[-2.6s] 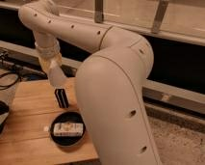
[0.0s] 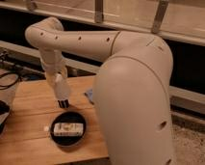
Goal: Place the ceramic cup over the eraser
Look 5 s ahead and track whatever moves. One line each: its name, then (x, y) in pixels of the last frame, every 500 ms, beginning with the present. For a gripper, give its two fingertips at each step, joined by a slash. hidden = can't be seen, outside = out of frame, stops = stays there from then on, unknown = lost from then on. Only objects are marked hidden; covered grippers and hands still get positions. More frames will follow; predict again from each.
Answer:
white ceramic cup: (62, 88) (59, 85) (56, 82) (58, 85) (60, 87) (62, 90) (62, 90) (62, 91) (62, 92) stops
robot's right gripper: (58, 83)/(59, 82) (51, 78)/(52, 77) (51, 77)/(53, 76) (55, 78)/(57, 78) (57, 80)/(58, 80) (57, 87)/(60, 84) (59, 88)/(62, 86) (55, 91)/(64, 85) (53, 93)/(64, 84) (53, 93)/(63, 86) (55, 93)/(61, 89)

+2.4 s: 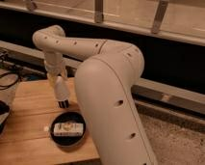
white ceramic cup: (62, 90) (62, 90) (62, 91) (62, 92) (61, 93) (61, 93) (61, 94) (61, 95) (61, 96) stops
robot's right gripper: (58, 85)/(60, 83) (59, 87)/(61, 86) (54, 91)/(63, 84) (53, 92)/(63, 85) (53, 94)/(63, 86) (55, 93)/(62, 87) (58, 92)/(59, 91) (58, 92)/(60, 91) (57, 93)/(58, 92) (55, 91)/(56, 90) (56, 93)/(59, 91)

